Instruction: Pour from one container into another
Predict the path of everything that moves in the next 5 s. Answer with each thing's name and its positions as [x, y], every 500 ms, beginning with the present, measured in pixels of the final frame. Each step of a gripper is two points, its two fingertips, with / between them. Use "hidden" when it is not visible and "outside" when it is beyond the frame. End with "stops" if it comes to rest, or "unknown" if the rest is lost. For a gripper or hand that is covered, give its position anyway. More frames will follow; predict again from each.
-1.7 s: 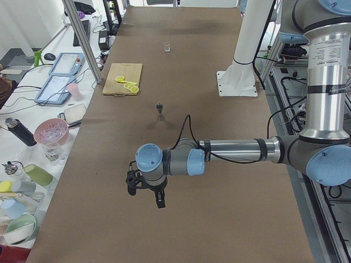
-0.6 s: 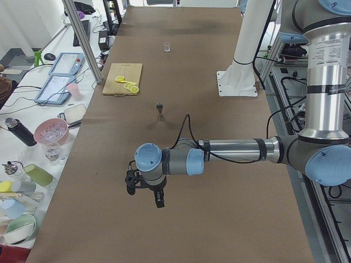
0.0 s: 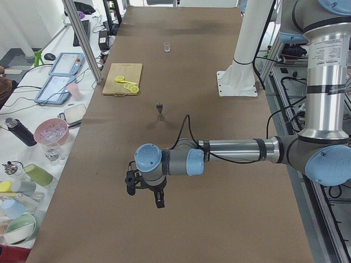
robot's left gripper: [162, 203]/[160, 183] [162, 202]/[160, 182] [162, 202]/[159, 182] [162, 202]/[159, 182] [162, 202]/[159, 182] [161, 201]/[158, 181] [158, 192]/[153, 173] [157, 170]/[149, 153] [146, 144]/[138, 129] [149, 124]/[141, 110] [154, 111]/[148, 98]
robot's right gripper: [180, 6]/[180, 1] [180, 6]/[180, 1] [179, 6]/[179, 1] [178, 6]/[178, 1] [178, 7]/[178, 2] [177, 10]/[175, 6] [176, 14]/[174, 9] [176, 16]/[174, 12] [175, 20]/[172, 16] [175, 22]/[171, 18] [174, 24]/[169, 22]

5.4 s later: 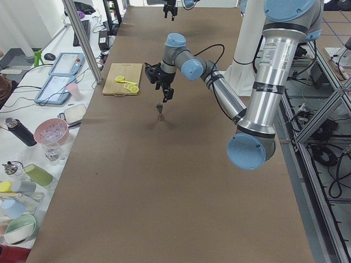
robot's left gripper: [164, 103]/[157, 91] [175, 100]/[168, 89] [180, 102]/[175, 91] [175, 106]/[171, 95] [173, 109]/[169, 99] [173, 112]/[169, 103] [170, 113]/[166, 104] [168, 117]/[165, 107] [166, 118]/[162, 108] [162, 117]/[159, 108] [161, 117]/[158, 108]
robot's right gripper: [173, 23]/[167, 20] [174, 23]/[165, 20] [175, 25]/[166, 22] [175, 28]/[166, 27] [173, 31]/[163, 30] [172, 33]/[162, 32] [169, 38]/[160, 36] [171, 42]/[162, 39] [173, 43]/[164, 41] [174, 45]/[165, 43] [174, 46]/[165, 44]

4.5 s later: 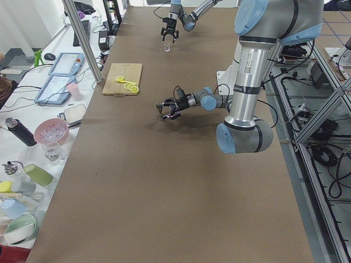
steel double jigger: [160, 112] [160, 112] [160, 112] [160, 112] [159, 109] [155, 103] [151, 97] [151, 85] [153, 74] [159, 68] [167, 68]
robot's left gripper: [162, 117]/[159, 108] [161, 117]/[158, 108] [160, 117]/[157, 110] [158, 117]/[157, 111] [157, 115]/[156, 113] [154, 111]/[154, 109] [148, 102]/[147, 100] [147, 88]/[147, 86] [149, 78]/[150, 76] [157, 71]/[159, 69] [165, 67]/[167, 66]

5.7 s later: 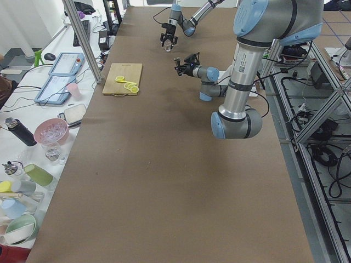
robot's left gripper: [175, 68]/[177, 67] [176, 69]/[178, 67] [175, 66]/[177, 65] [173, 65]/[176, 64] [175, 63]/[178, 62] [176, 61]/[179, 60] [176, 61]/[178, 60] [174, 61]/[177, 60] [173, 62]/[176, 61] stops

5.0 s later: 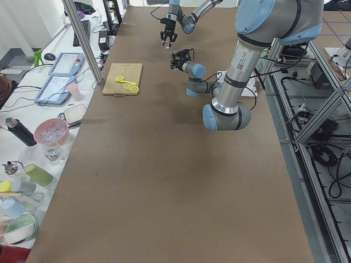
small clear glass cup: [167, 44] [172, 39] [174, 35] [172, 35] [171, 36] [170, 36] [170, 36] [170, 37] [169, 39] [168, 41] [166, 41]
robot's right gripper: [170, 49]/[165, 48] [174, 43]/[168, 42] [177, 40]/[171, 39] [176, 41]/[170, 39] [174, 41]/[168, 40] [173, 41]/[167, 40] [174, 42]/[167, 41] [173, 42]/[167, 41] [173, 43]/[167, 42] [172, 45]/[165, 45] [169, 47]/[162, 47]

